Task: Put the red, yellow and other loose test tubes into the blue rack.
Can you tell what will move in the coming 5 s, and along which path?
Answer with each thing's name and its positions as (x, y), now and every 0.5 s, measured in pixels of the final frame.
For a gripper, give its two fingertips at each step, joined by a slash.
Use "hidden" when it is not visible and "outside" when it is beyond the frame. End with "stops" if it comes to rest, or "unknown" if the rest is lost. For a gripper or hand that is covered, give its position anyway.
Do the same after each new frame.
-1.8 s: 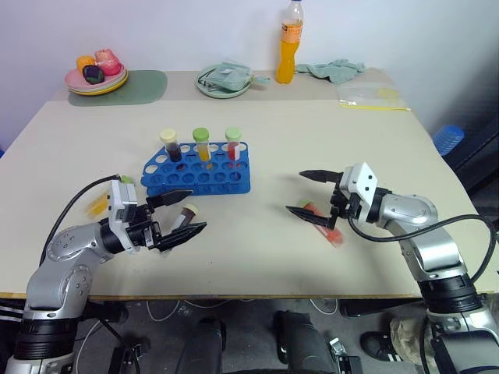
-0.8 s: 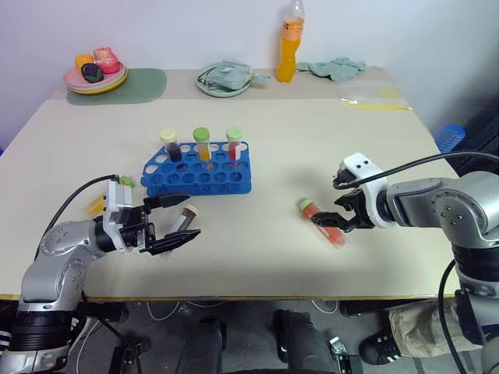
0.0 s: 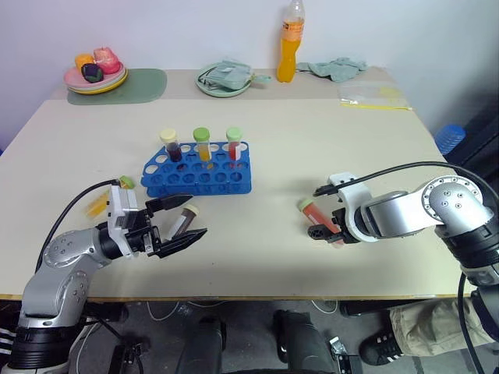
red test tube with green cap: (322, 223) (298, 177) (275, 132) (242, 135) (231, 146) (222, 155) (221, 156) (221, 156) (222, 158) stops
left gripper: (194, 196)/(208, 230) (190, 193)/(205, 226) (185, 190)/(201, 222) (183, 188)/(199, 220) stops
right gripper: (331, 218)/(307, 231) (307, 178)/(284, 187) (282, 138)/(261, 142) (249, 139)/(232, 145) (238, 147)/(222, 154) (230, 155)/(214, 162) (228, 157)/(214, 163) (228, 157)/(214, 163) (229, 157)/(214, 165) (234, 155)/(213, 170) (247, 155)/(223, 179)

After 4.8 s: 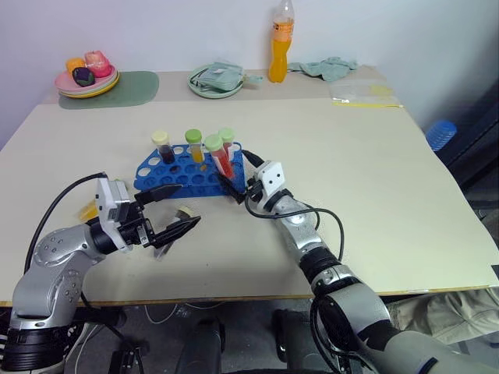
red test tube with green cap: (221, 159) (225, 165) (228, 169) (228, 169) (228, 169) (228, 169) (228, 169) (231, 169) (233, 169) stops
yellow test tube with green cap: (102, 200) (102, 200) (102, 200) (102, 200) (103, 200) (105, 199) (107, 204) (137, 181) (168, 157) (201, 147) (203, 151)
left gripper: (183, 185)/(202, 217) (178, 186)/(197, 217) (161, 185)/(180, 214) (102, 177)/(124, 196) (85, 177)/(104, 193) (90, 190)/(111, 204) (104, 199)/(116, 207) (134, 176)/(148, 183) (163, 153)/(179, 158) (194, 143)/(212, 146) (196, 149)/(213, 151)
right gripper: (241, 150)/(216, 173) (256, 163)/(235, 189) (267, 171)/(251, 202) (267, 163)/(259, 205) (268, 171)/(261, 213) (271, 173)/(261, 213) (274, 170)/(263, 210) (279, 170)/(267, 209) (284, 169)/(272, 207) (288, 167)/(274, 204) (291, 166)/(276, 203)

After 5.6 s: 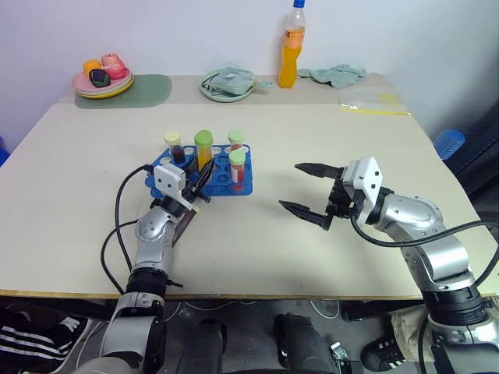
yellow test tube with green cap: (205, 156) (208, 156) (204, 168) stops
dark brown test tube with cream cap: (179, 229) (179, 229) (186, 234) (190, 235) (190, 235) (188, 235) (187, 235) (188, 235) (189, 236) (195, 213) (175, 175)
left gripper: (197, 156)/(214, 157) (200, 158)/(218, 161) (197, 169)/(223, 180) (181, 178)/(206, 194) (168, 215)/(180, 223) (176, 221)/(184, 228) (184, 223)/(192, 233) (182, 228)/(193, 240) (182, 233)/(192, 243) (188, 213)/(197, 224) (171, 177)/(182, 187)
right gripper: (295, 166)/(278, 201) (294, 165)/(278, 200) (295, 164)/(278, 200) (289, 166)/(274, 201) (284, 166)/(269, 201) (282, 179)/(271, 216) (278, 190)/(271, 227) (276, 191)/(269, 228) (277, 191)/(268, 228) (279, 190)/(270, 227) (281, 188)/(272, 225)

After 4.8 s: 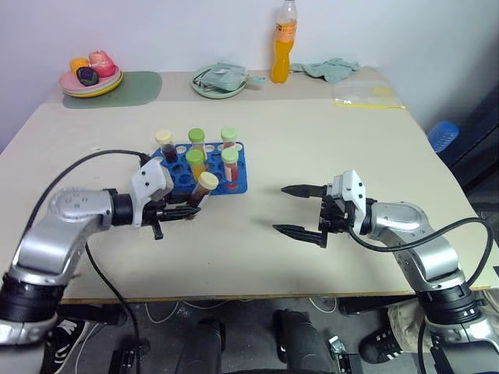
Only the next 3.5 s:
dark brown test tube with cream cap: (200, 196) (139, 144) (134, 139) (158, 156) (165, 160) (167, 165) (170, 173) (170, 173)
left gripper: (193, 196)/(201, 209) (137, 149)/(153, 153) (132, 144)/(150, 145) (154, 159)/(170, 161) (161, 163)/(176, 166) (163, 168)/(178, 171) (163, 176)/(186, 182) (148, 182)/(169, 203)
right gripper: (281, 189)/(272, 226) (281, 186)/(273, 223) (282, 185)/(274, 221) (285, 184)/(274, 220) (285, 183)/(274, 218) (285, 181)/(274, 216) (286, 178)/(274, 214) (296, 182)/(286, 217)

